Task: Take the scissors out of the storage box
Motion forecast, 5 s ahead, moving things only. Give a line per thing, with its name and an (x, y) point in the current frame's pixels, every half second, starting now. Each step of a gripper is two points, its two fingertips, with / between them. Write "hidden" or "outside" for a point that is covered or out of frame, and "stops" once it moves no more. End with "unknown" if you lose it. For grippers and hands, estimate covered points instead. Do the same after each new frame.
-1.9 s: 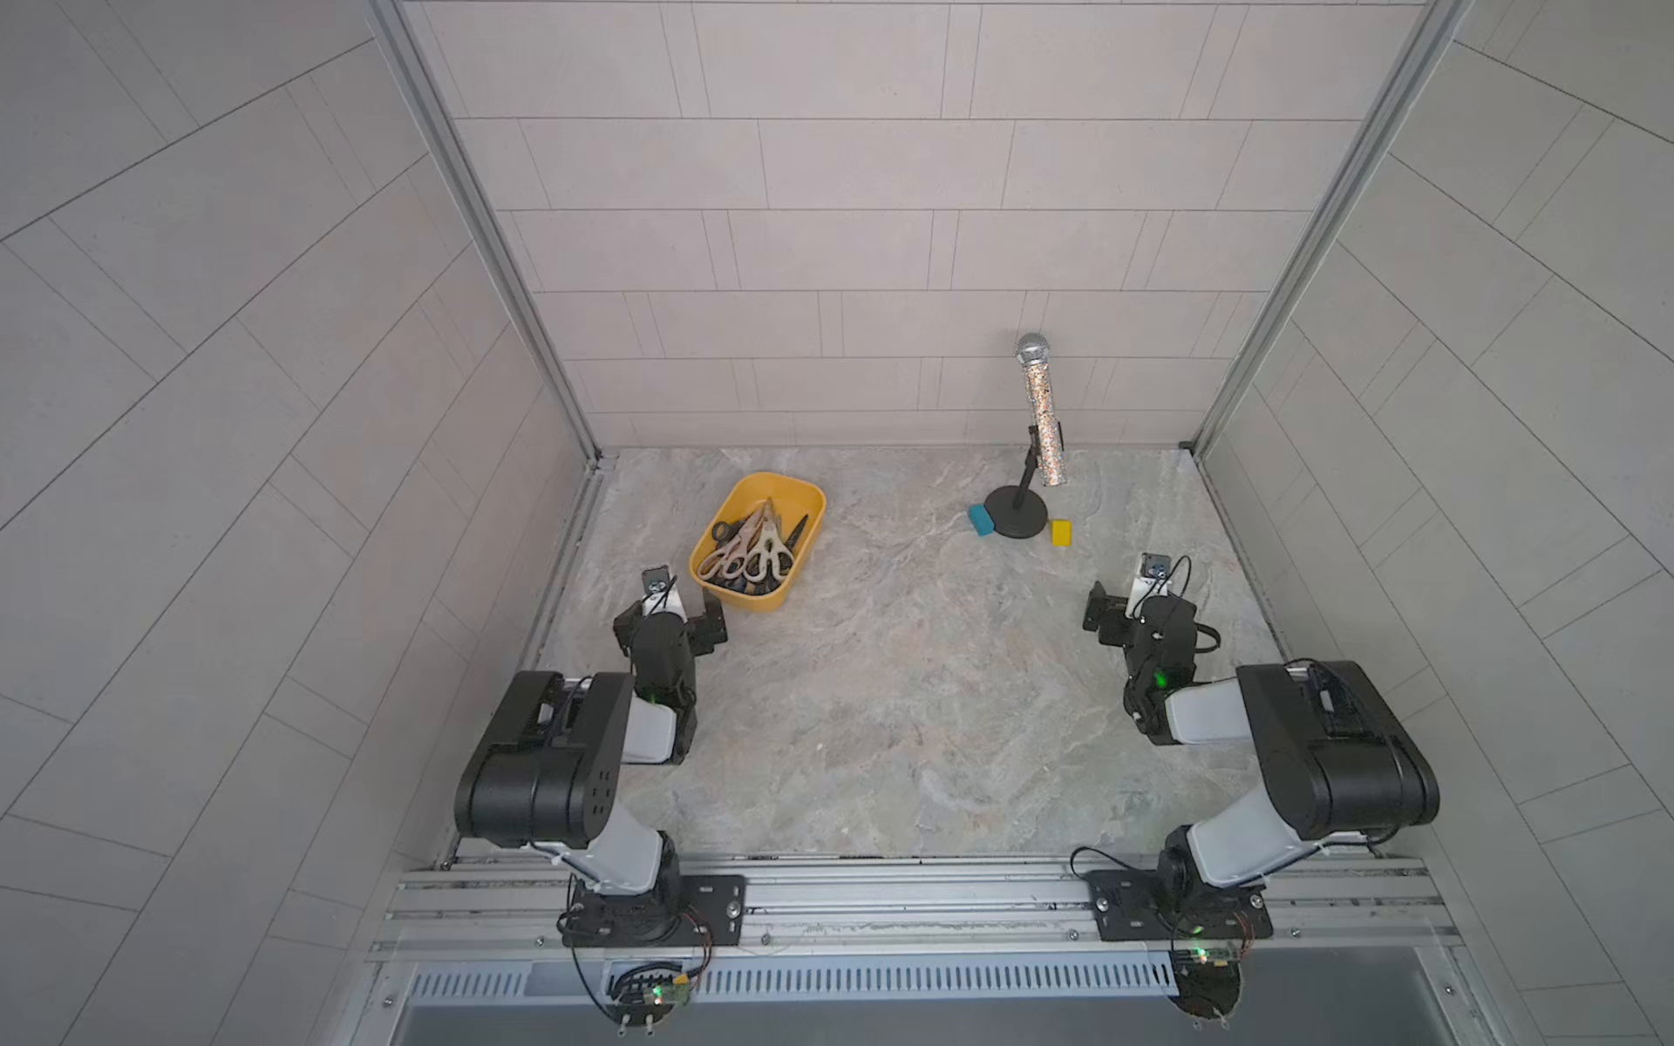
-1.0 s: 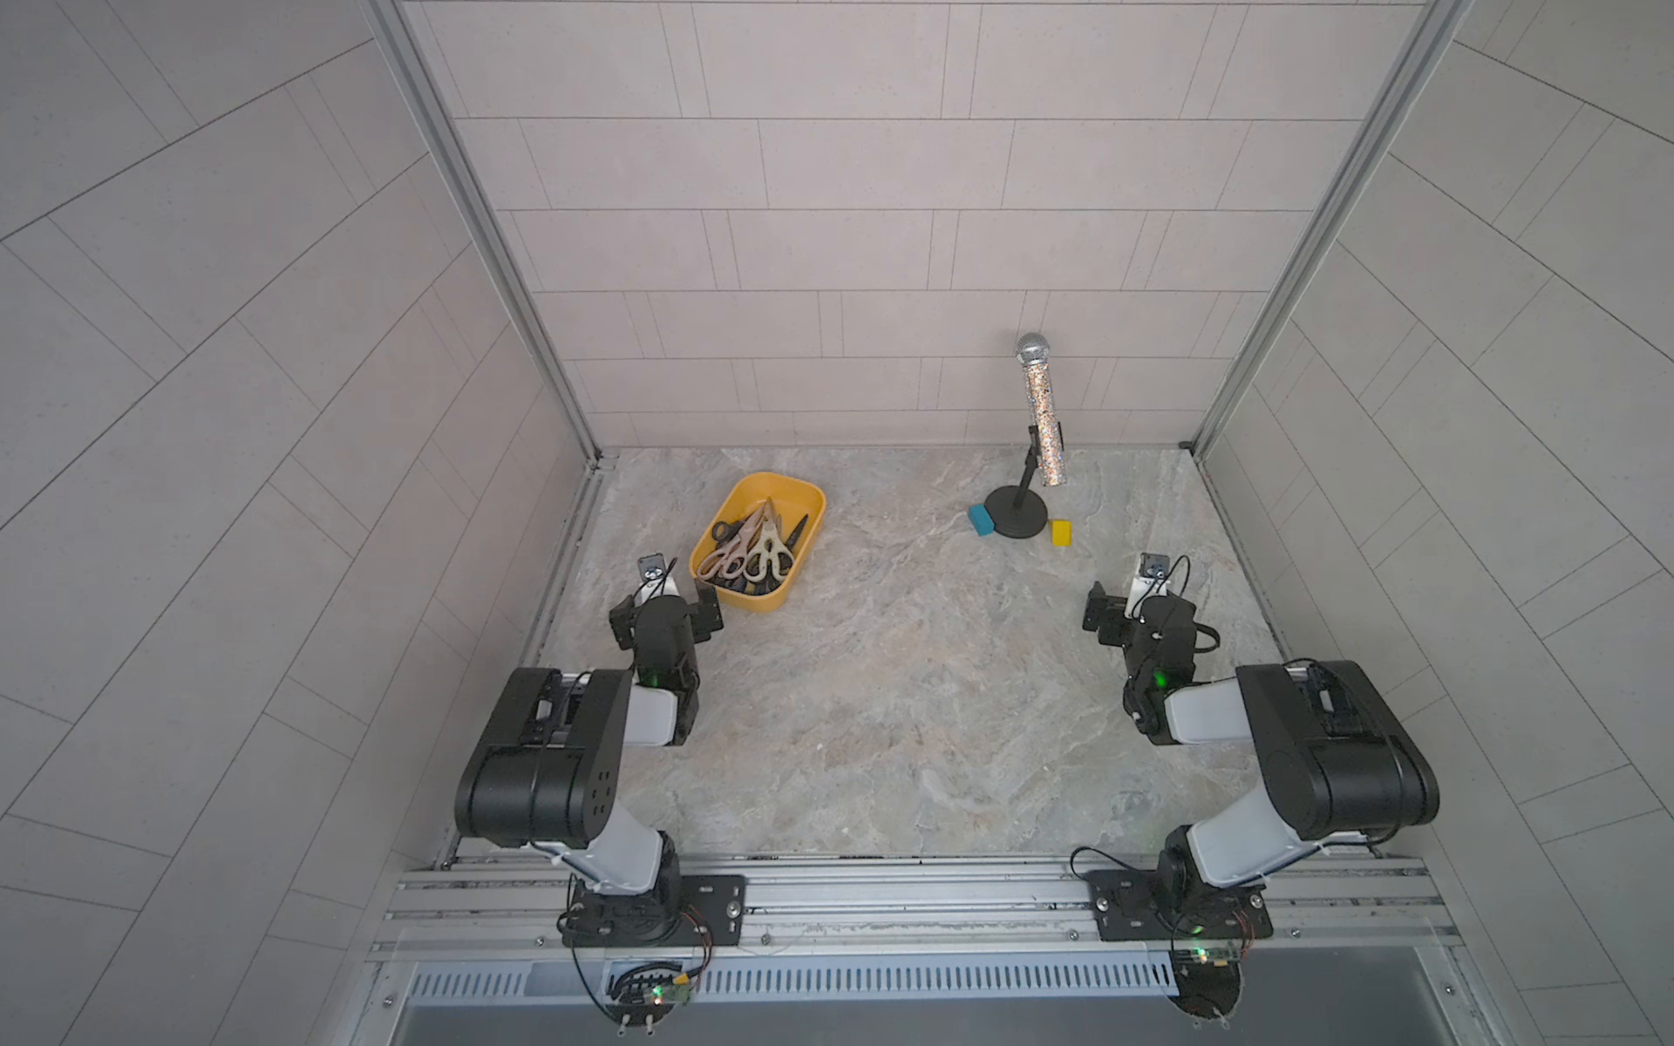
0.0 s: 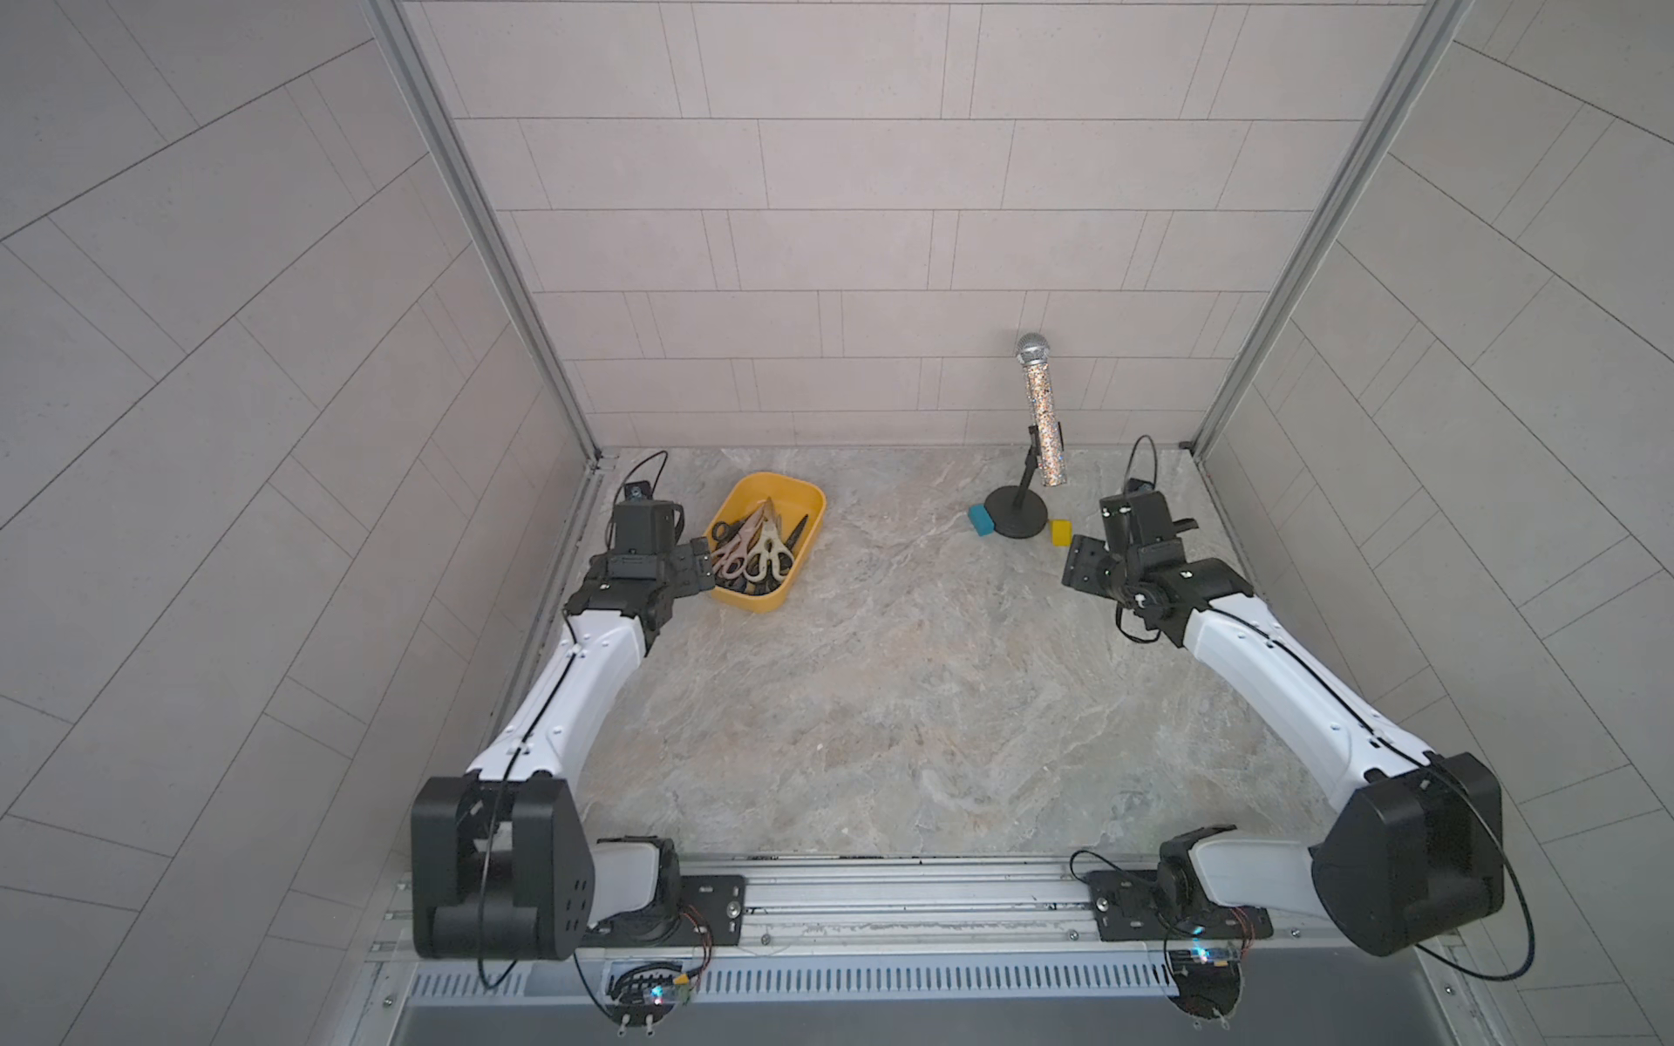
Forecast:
yellow storage box: (758, 541) (759, 541) (760, 541) (760, 537) (762, 556) (772, 608) (777, 624) stops
pink scissors: (745, 544) (746, 544) (747, 544) (747, 540) (748, 563) (756, 617) (761, 635) stops
cream scissors: (766, 544) (767, 544) (768, 544) (769, 540) (773, 563) (785, 615) (790, 630) stops
black scissors with yellow accent: (756, 554) (757, 554) (758, 554) (758, 550) (762, 572) (772, 628) (777, 645) stops
blue-handled scissors: (761, 554) (762, 554) (763, 554) (764, 550) (768, 572) (779, 628) (785, 645) stops
left gripper: (685, 581)/(714, 565) (695, 570)/(718, 555) (704, 560)/(722, 544) (712, 551)/(725, 536) (717, 582)/(729, 571) (729, 650)/(742, 642) (733, 681)/(746, 661) (720, 683)/(710, 646) (712, 685)/(695, 645) stops
right gripper: (1064, 583)/(1075, 549) (1061, 604)/(1068, 568) (1057, 624)/(1062, 587) (1053, 642)/(1056, 602) (1035, 654)/(1035, 614) (1003, 672)/(1000, 630) (908, 670)/(901, 629) (811, 678)/(801, 638) (778, 680)/(767, 643) stops

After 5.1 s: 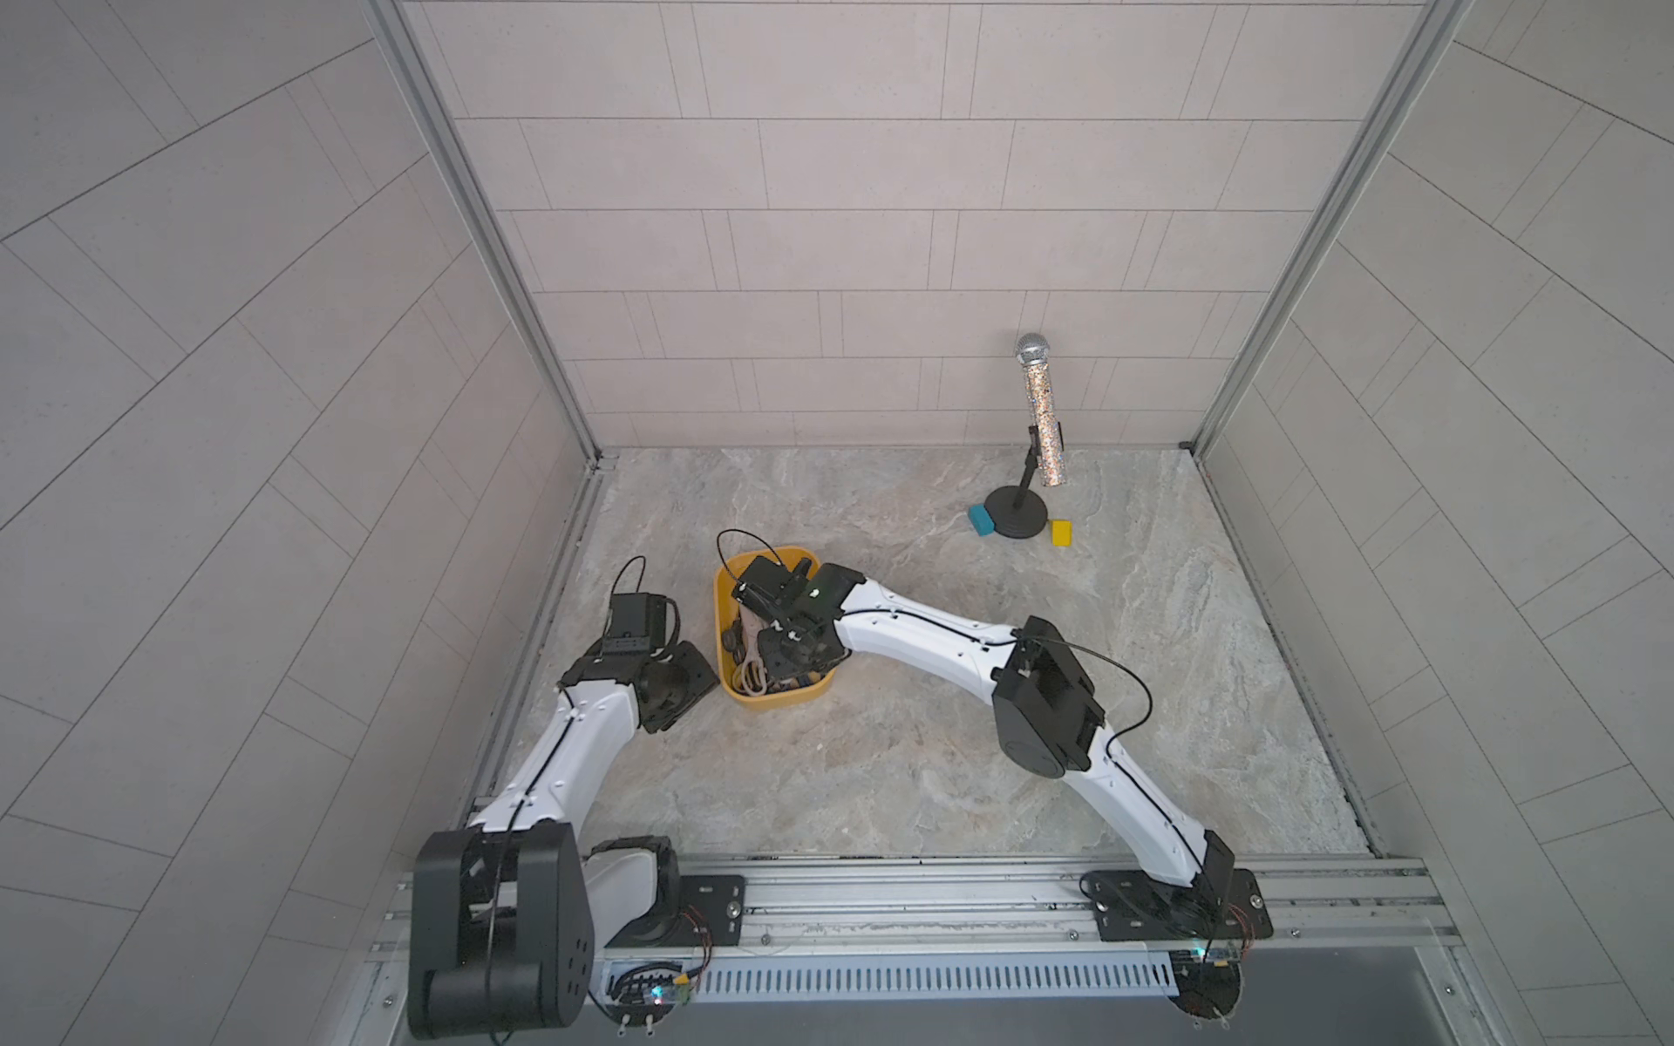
pink scissors: (756, 643) (765, 630) (856, 615) (1015, 607) (1021, 612) stops
left gripper: (711, 688)/(691, 649) (711, 688)/(691, 649) (714, 683)/(696, 644) (727, 659)/(711, 620) (738, 651)/(723, 612) (748, 643)/(735, 604) (744, 643)/(731, 604) (732, 650)/(715, 617) (731, 656)/(710, 624) stops
right gripper: (772, 669)/(764, 654) (792, 656)/(784, 643) (880, 645)/(873, 630) (1031, 643)/(1025, 628) (1034, 649)/(1028, 632) (1038, 654)/(1031, 635) (1017, 636)/(1009, 609) (899, 645)/(887, 612) (810, 653)/(797, 620) (779, 651)/(766, 621) (787, 644)/(775, 616)

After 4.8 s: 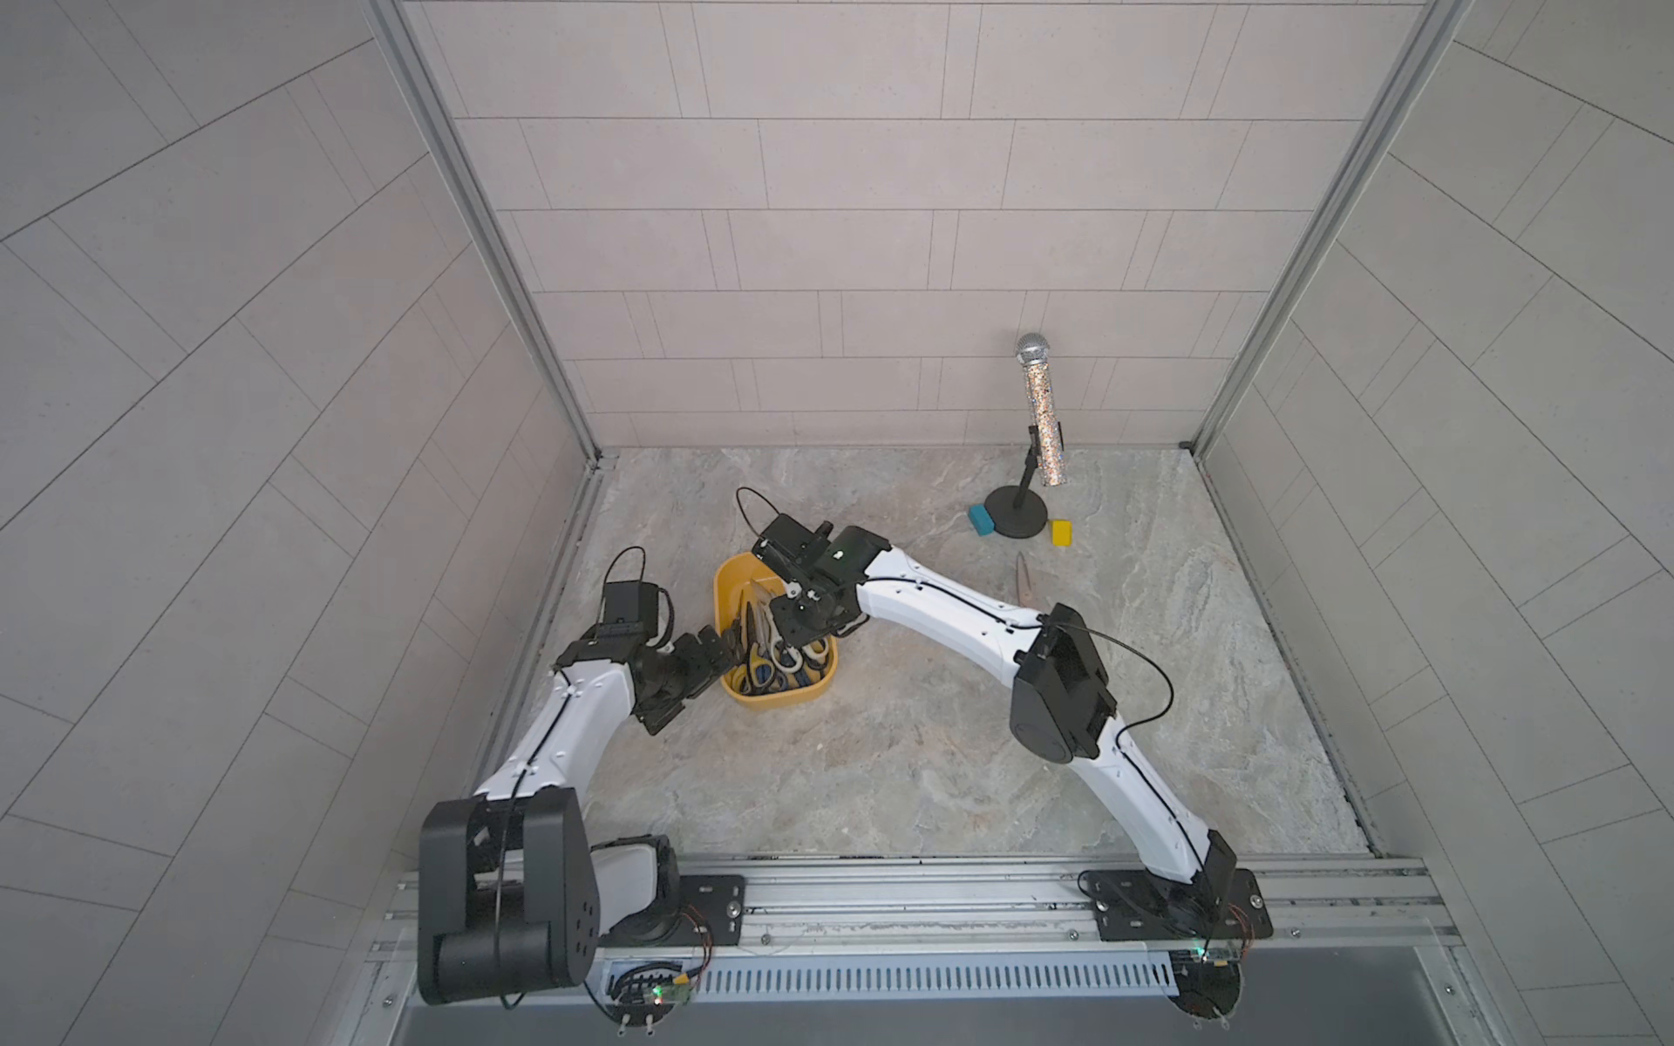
cream scissors: (787, 630) (787, 630) (787, 630) (784, 628) (805, 621) (863, 603) (920, 586) (956, 589) (958, 612) stops
right gripper: (787, 643)/(774, 615) (787, 646)/(776, 619) (787, 649)/(777, 624) (784, 652)/(775, 633) (804, 647)/(797, 632) (860, 632)/(854, 616) (916, 616)/(910, 600) (950, 619)/(945, 604) (950, 641)/(945, 621) (944, 635)/(938, 608) (904, 624)/(899, 595)

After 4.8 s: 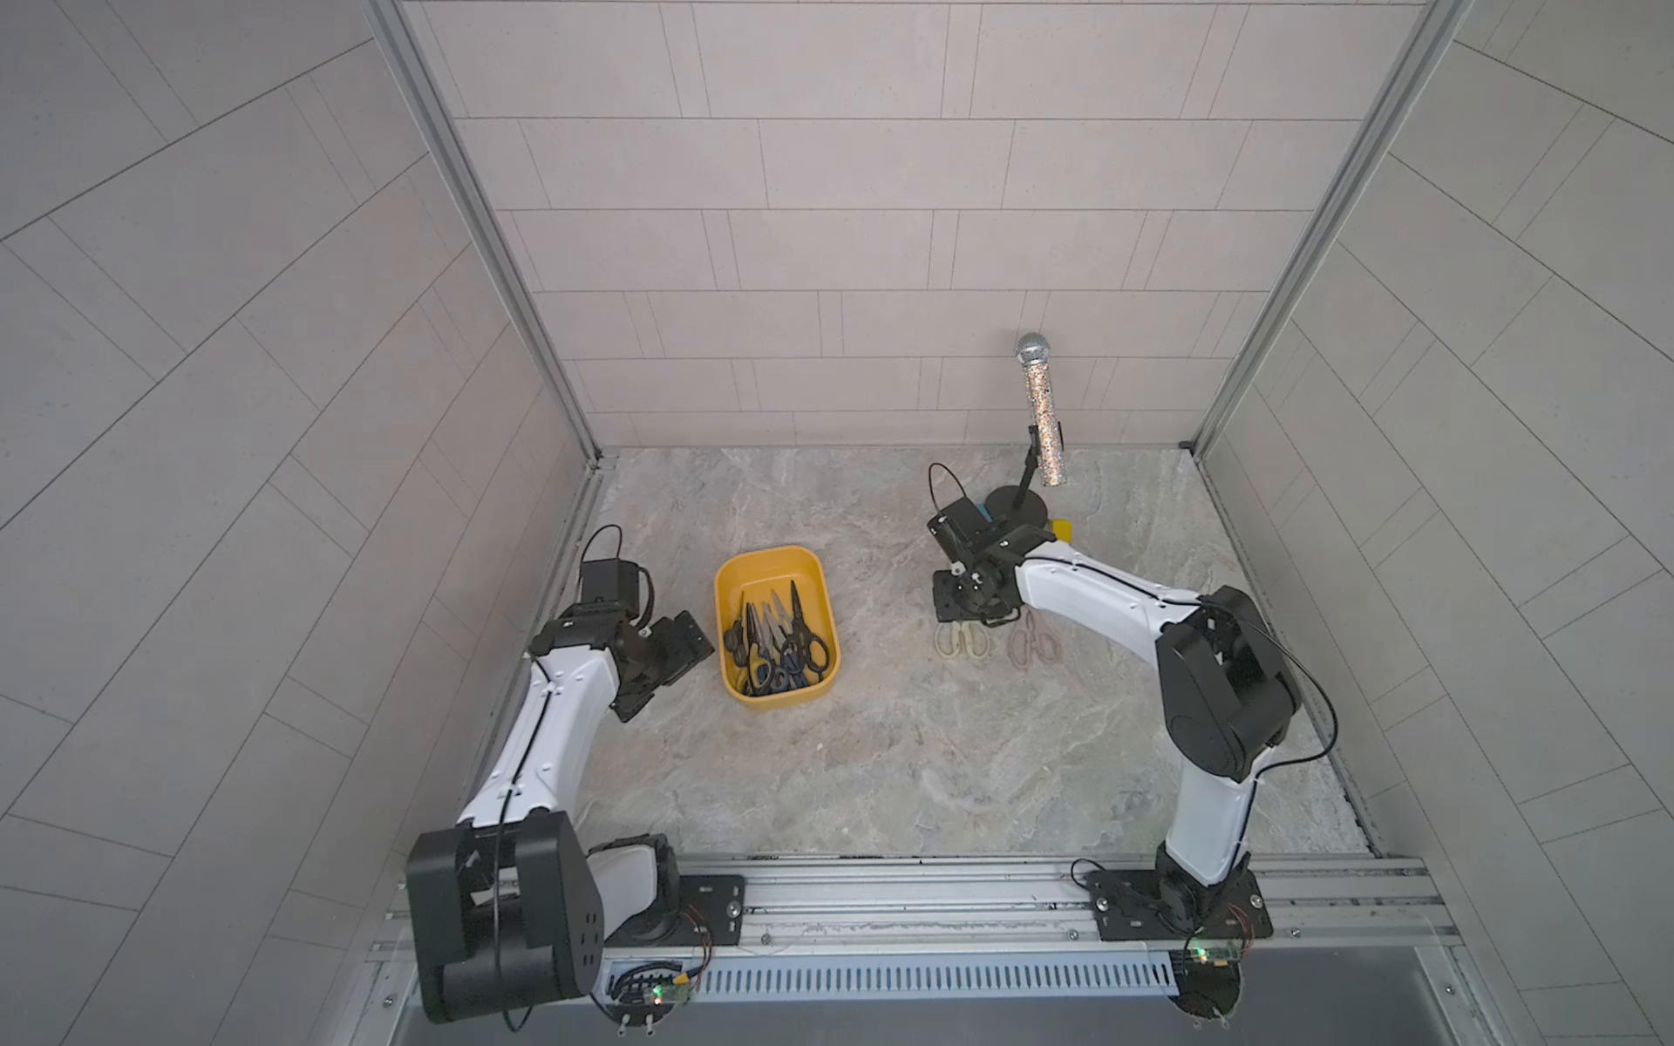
black scissors with yellow accent: (774, 646) (774, 646) (774, 646) (774, 646) (770, 646) (759, 649) (755, 646) (794, 618) (853, 581) (889, 604) (892, 612)
right gripper: (939, 620)/(934, 591) (853, 631)/(846, 602) (790, 642)/(782, 614) (776, 656)/(768, 627) (769, 663)/(761, 637) (766, 661)/(760, 643) (769, 655)/(764, 642) (808, 631)/(805, 617) (863, 596)/(866, 583) (900, 617)/(905, 604) (902, 625)/(908, 612)

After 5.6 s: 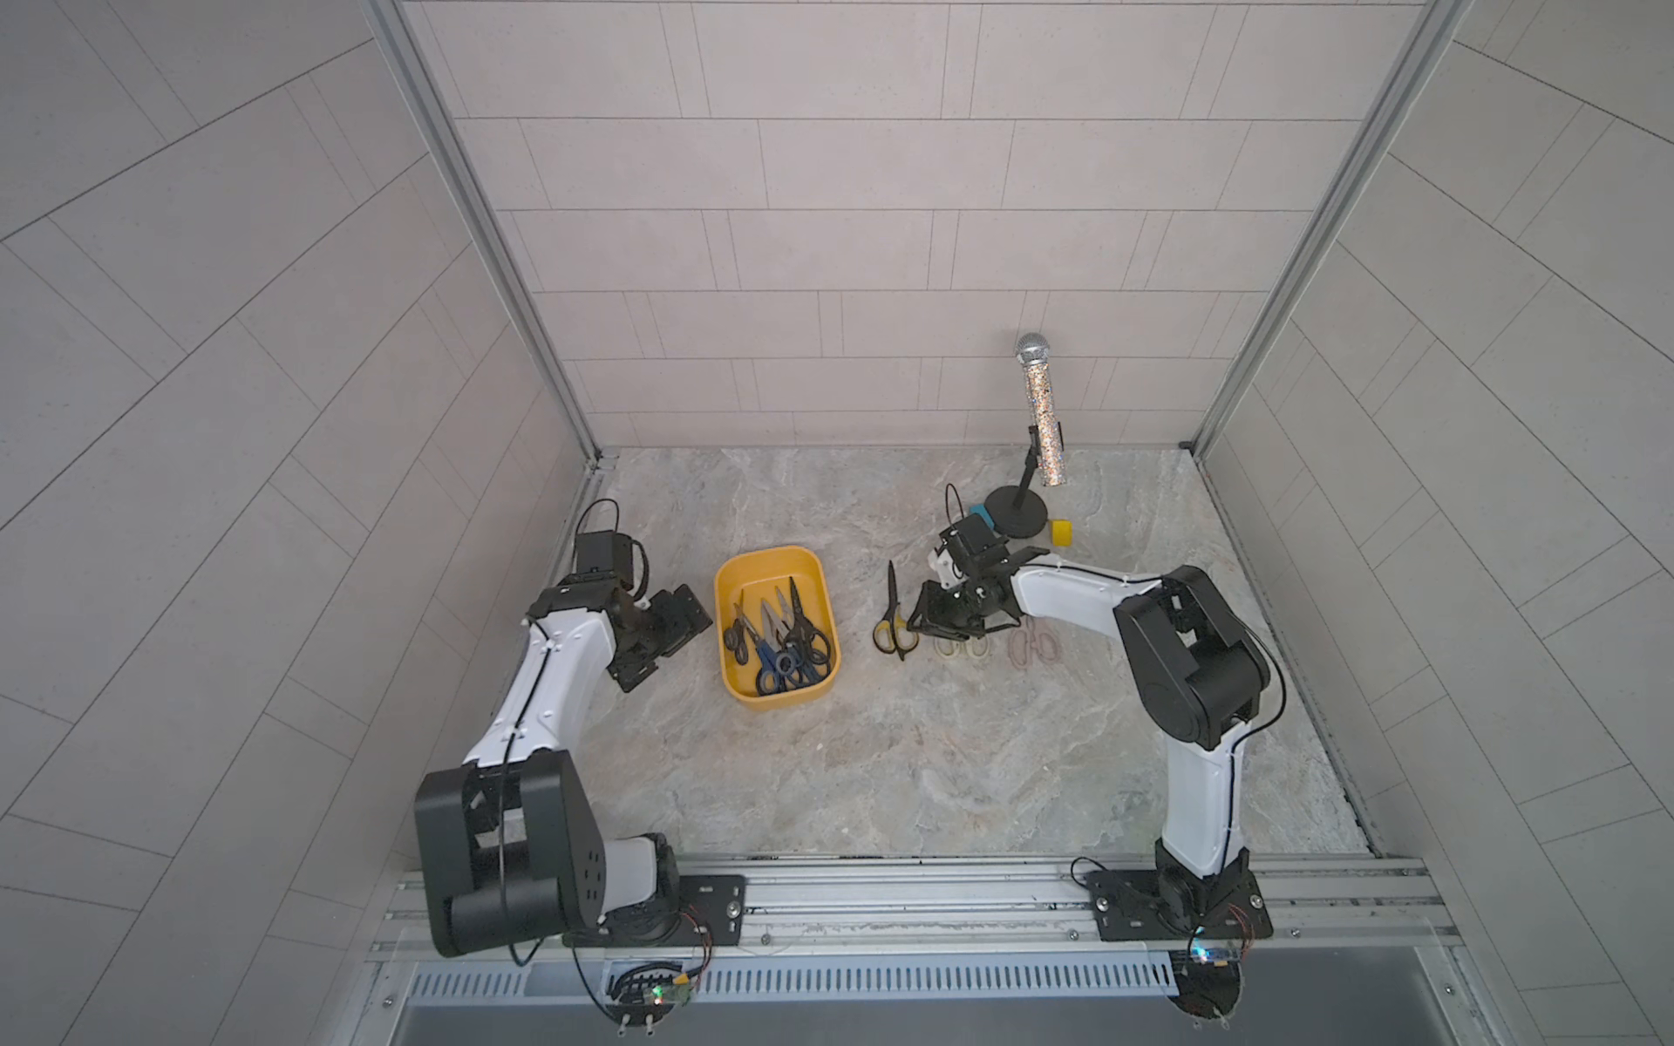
yellow storage box: (777, 625) (777, 625) (777, 625) (778, 626) (779, 627) (783, 627) (785, 625) (785, 626) (781, 628) (762, 631) (731, 635)
blue-handled scissors: (785, 646) (785, 646) (785, 646) (786, 646) (787, 646) (788, 646) (790, 646) (790, 645) (789, 635) (799, 607) (824, 588)
left gripper: (709, 622)/(685, 586) (716, 602)/(698, 565) (732, 591)/(722, 554) (732, 596)/(729, 569) (725, 611)/(732, 597) (723, 616)/(733, 604) (725, 615)/(735, 604) (725, 615)/(735, 604) (722, 615)/(732, 605) (704, 622)/(715, 611) (672, 634)/(685, 622)
right gripper: (910, 630)/(918, 601) (909, 617)/(918, 588) (908, 607)/(918, 578) (872, 619)/(880, 590) (805, 637)/(808, 608) (790, 650)/(792, 625) (791, 658)/(792, 636) (794, 658)/(794, 641) (800, 649)/(800, 636) (819, 627)/(822, 615) (841, 612)/(846, 601)

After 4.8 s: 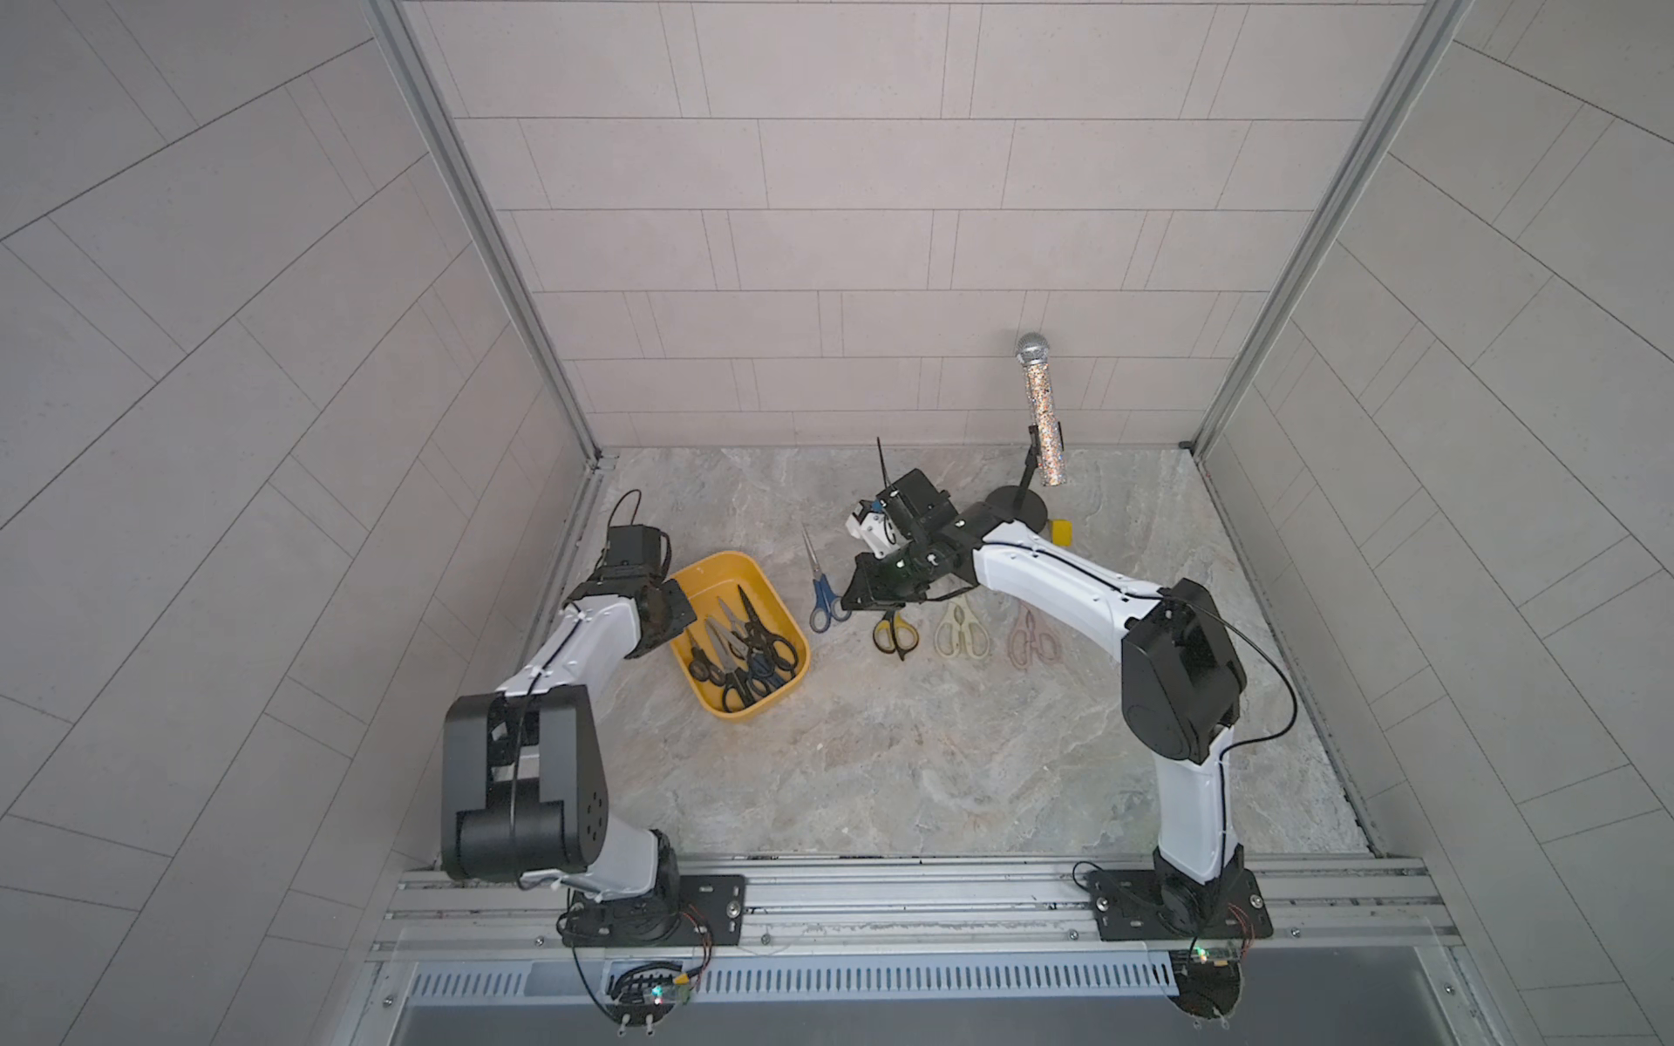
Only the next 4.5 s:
right gripper: (840, 609)/(845, 599) (842, 617)/(847, 607) (842, 626)/(849, 610) (846, 618)/(854, 596) (793, 639)/(796, 610) (763, 664)/(762, 632) (761, 672)/(758, 641) (764, 680)/(756, 651) (764, 680)/(756, 656) (772, 690)/(764, 669)

